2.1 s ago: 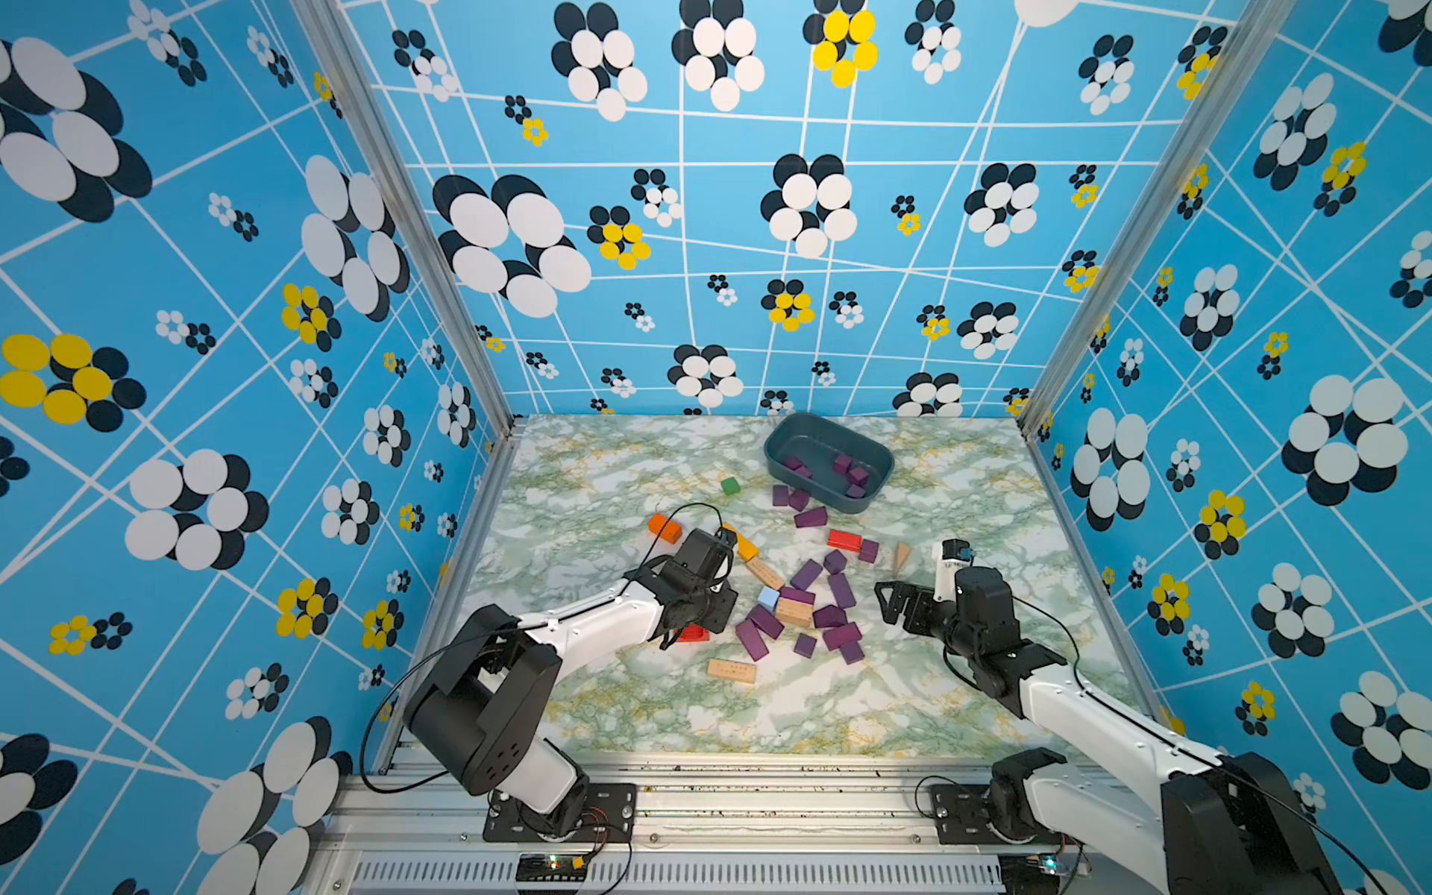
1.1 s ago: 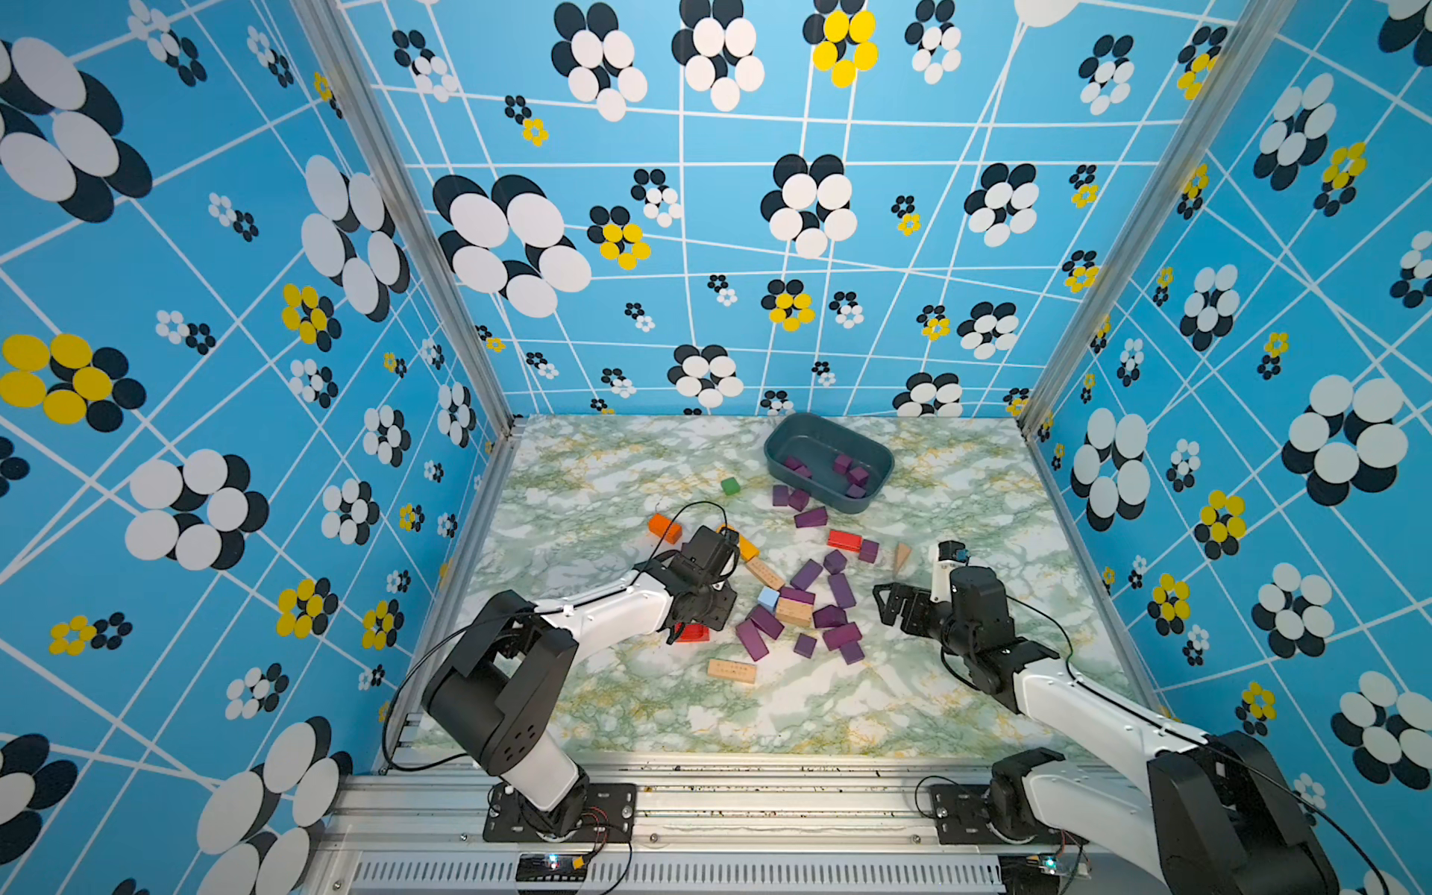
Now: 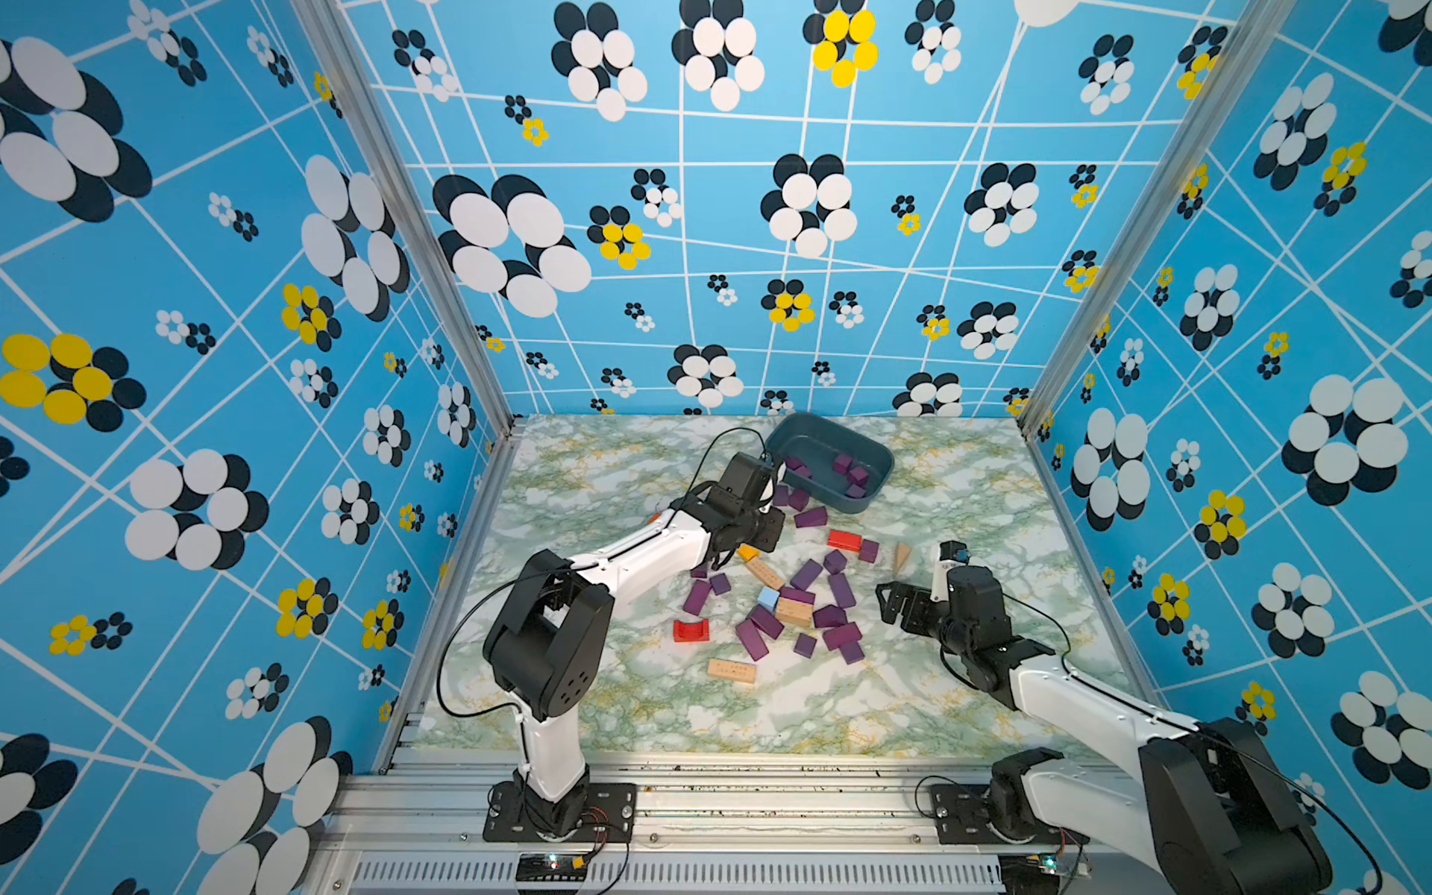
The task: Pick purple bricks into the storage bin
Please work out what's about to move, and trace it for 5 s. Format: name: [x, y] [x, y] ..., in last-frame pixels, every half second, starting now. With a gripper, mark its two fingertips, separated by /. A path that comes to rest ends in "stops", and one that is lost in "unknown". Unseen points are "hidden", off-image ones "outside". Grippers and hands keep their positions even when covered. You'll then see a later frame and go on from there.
robot's left gripper: [763, 518]/[778, 524] [799, 462]/[814, 467] [817, 429]/[832, 434] [808, 419]/[849, 434] [770, 439]/[818, 459] [698, 507]/[752, 532] [680, 568]/[730, 598] [684, 569]/[734, 597] [707, 574]/[751, 610] stops
robot's right gripper: [879, 589]/[925, 600] [879, 590]/[926, 601] [879, 590]/[926, 601] [878, 592]/[925, 604] [878, 592]/[924, 604] [870, 591]/[915, 601] [857, 575]/[892, 582] [835, 552]/[871, 553] [828, 563]/[854, 560] [829, 558]/[848, 555] [827, 547]/[841, 545]

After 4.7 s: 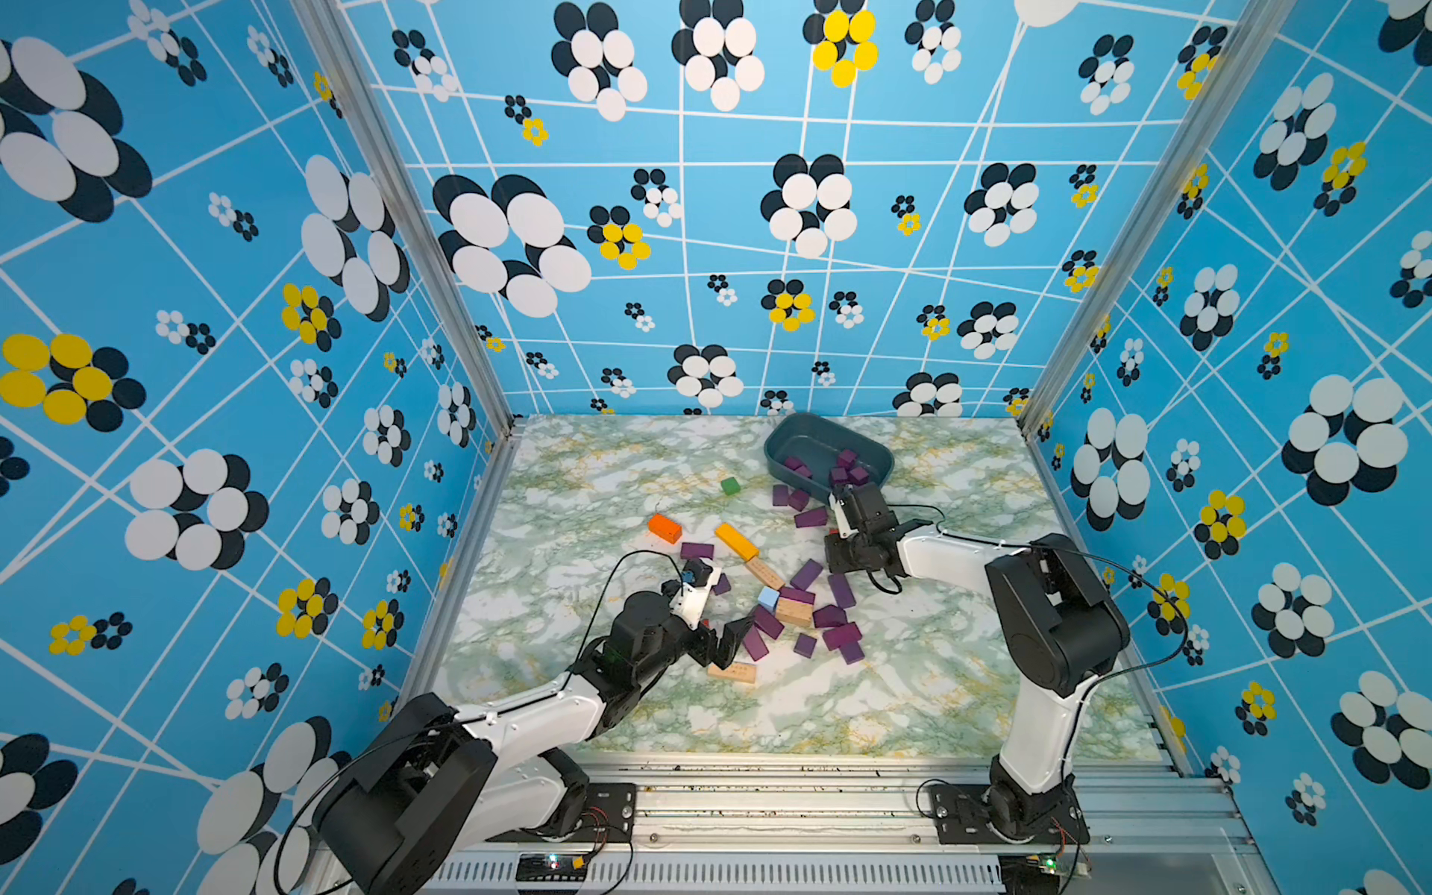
robot's left gripper: [710, 587]/[753, 619] [707, 581]/[752, 611] [705, 580]/[751, 609] [698, 582]/[745, 608] [686, 577]/[736, 598] [675, 554]/[728, 563] [674, 562]/[714, 568] [686, 561]/[711, 566] [700, 553]/[716, 558] [792, 461]/[808, 468] [819, 445]/[834, 452]
robot's right gripper: [828, 554]/[843, 551] [821, 496]/[835, 496] [840, 436]/[855, 439] [847, 453]/[879, 458] [870, 510]/[919, 511] [863, 575]/[904, 582] [865, 579]/[902, 588] [857, 574]/[892, 582] [856, 573]/[891, 581] [867, 573]/[905, 586] [869, 574]/[907, 588]

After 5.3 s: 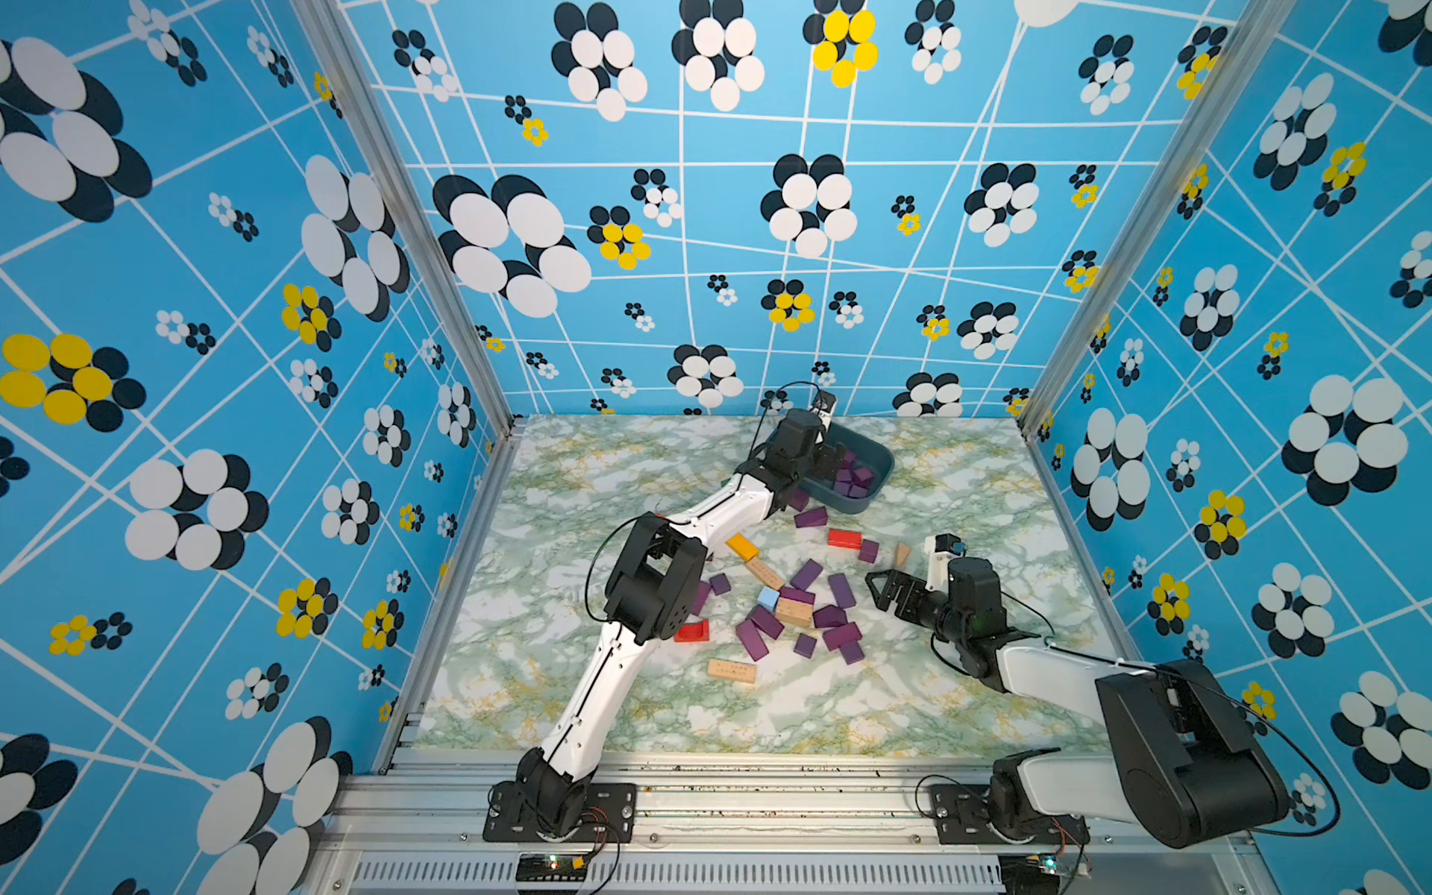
purple cube: [868, 550] [868, 550] hidden hidden hidden hidden hidden [846, 471] stops
robot's left gripper: [803, 427]/[841, 445] [775, 447]/[824, 474] [712, 548]/[763, 583] [703, 573]/[752, 608] [709, 574]/[757, 609] [707, 576]/[755, 610] [704, 577]/[753, 609] [695, 579]/[745, 610] [648, 561]/[703, 576] [661, 579]/[713, 593] [674, 578]/[717, 591]
robot's right gripper: [868, 577]/[907, 591] [873, 579]/[912, 591] [855, 549]/[889, 556] [859, 551]/[884, 557] [856, 542]/[873, 545] [859, 539]/[875, 542] [857, 468]/[872, 472] [845, 461]/[876, 472] [881, 489]/[919, 498] [894, 552]/[944, 561] [866, 595]/[901, 600]

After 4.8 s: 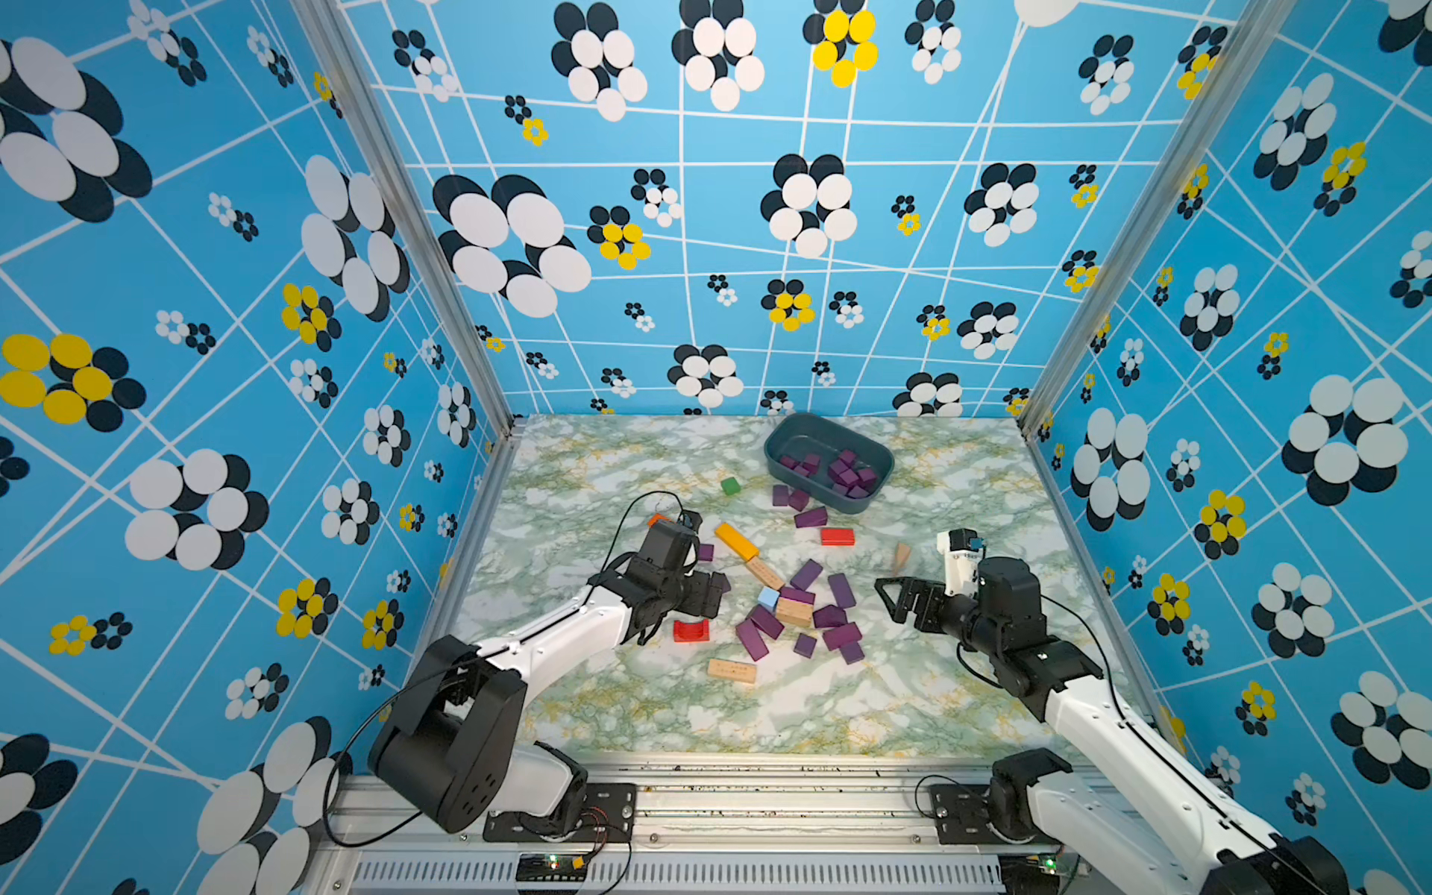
robot's left gripper: [671, 574]/[720, 588] [675, 593]/[711, 605] [688, 592]/[710, 600] [697, 590]/[711, 597] [771, 502]/[786, 510] [827, 451]/[841, 458] [816, 429]/[853, 448] [773, 439]/[825, 468] [722, 546]/[770, 588] [711, 578]/[757, 622] [708, 578]/[755, 619]
robot's right gripper: [877, 583]/[919, 590] [863, 590]/[895, 593] [862, 594]/[894, 598] [864, 592]/[898, 597] [866, 591]/[900, 598] [871, 590]/[907, 598] [873, 596]/[911, 606] [870, 589]/[909, 596] [849, 591]/[879, 590] [832, 587]/[854, 586] [836, 583]/[853, 581]

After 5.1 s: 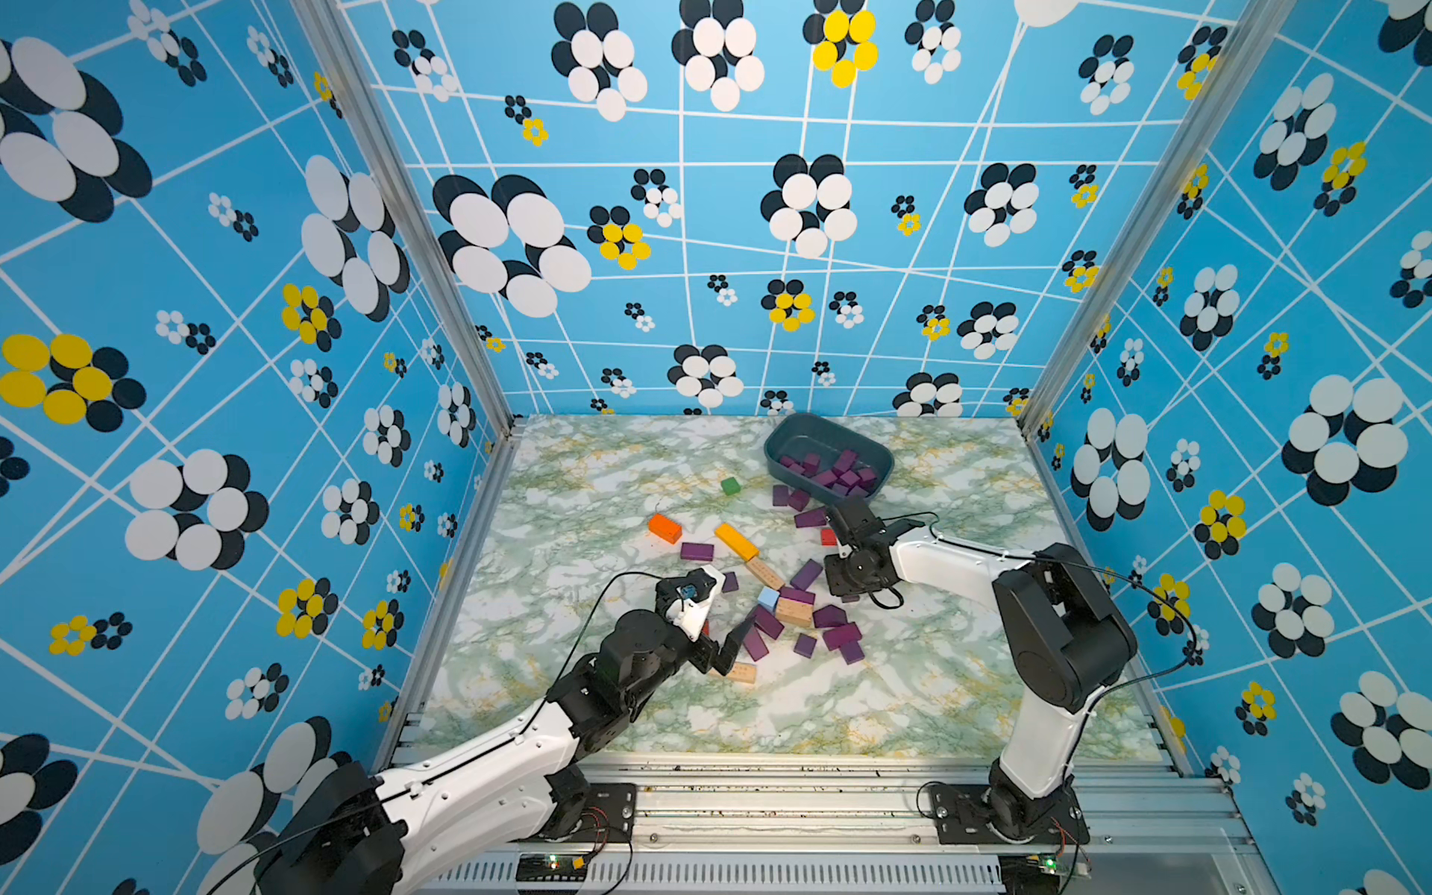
long purple brick: [839, 584] [837, 515] hidden [844, 463] stops
robot's left gripper: [706, 577]/[753, 617] [671, 572]/[724, 595] [667, 572]/[721, 592] [658, 576]/[711, 592] [653, 576]/[707, 584] [697, 573]/[745, 580] [715, 576]/[751, 581] [720, 581]/[739, 584] [721, 578]/[737, 581] [781, 497]/[797, 502] [810, 483]/[825, 488]
robot's right gripper: [836, 583]/[852, 581] [818, 527]/[833, 527] [839, 453]/[854, 457] [843, 454]/[875, 461] [885, 500]/[929, 505] [874, 571]/[923, 571] [866, 589]/[905, 581] [861, 589]/[898, 581] [858, 591]/[894, 584] stops

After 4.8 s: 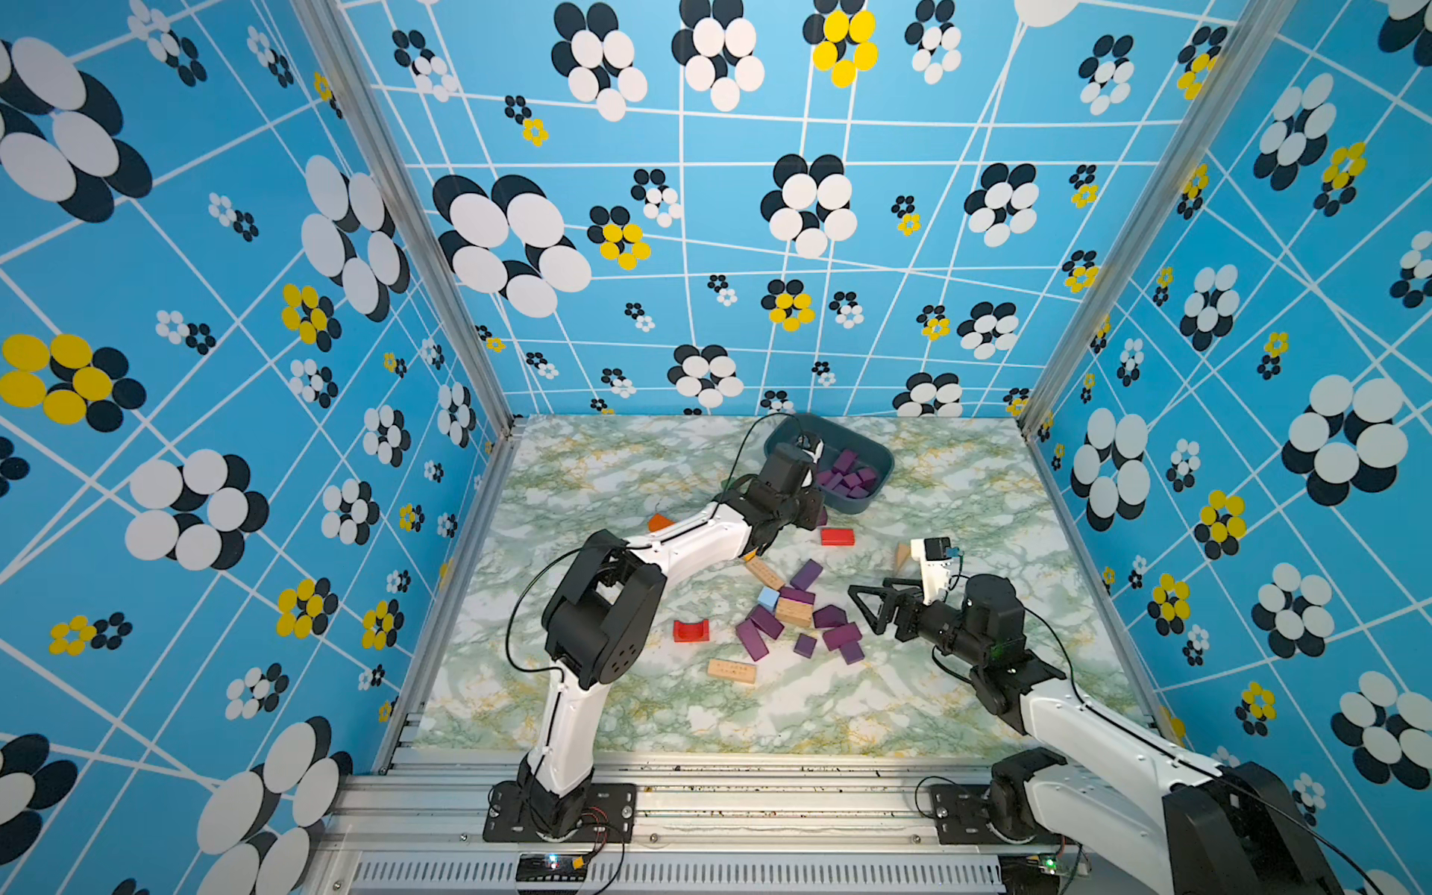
robot's left gripper: [804, 489]/[820, 495] [812, 454]/[827, 459] [791, 448]/[833, 463] [745, 455]/[795, 474] [700, 533]/[752, 561] [690, 576]/[739, 606] [692, 572]/[741, 600] [691, 573]/[741, 600] [704, 574]/[751, 605] stops
robot's right gripper: [850, 589]/[883, 582] [850, 591]/[884, 587] [851, 590]/[888, 587] [857, 588]/[899, 590] [855, 600]/[891, 602] [838, 615]/[863, 614] [836, 634]/[865, 634] [822, 630]/[857, 627] [823, 638]/[859, 632] [821, 635]/[854, 629] [815, 599]/[847, 597]

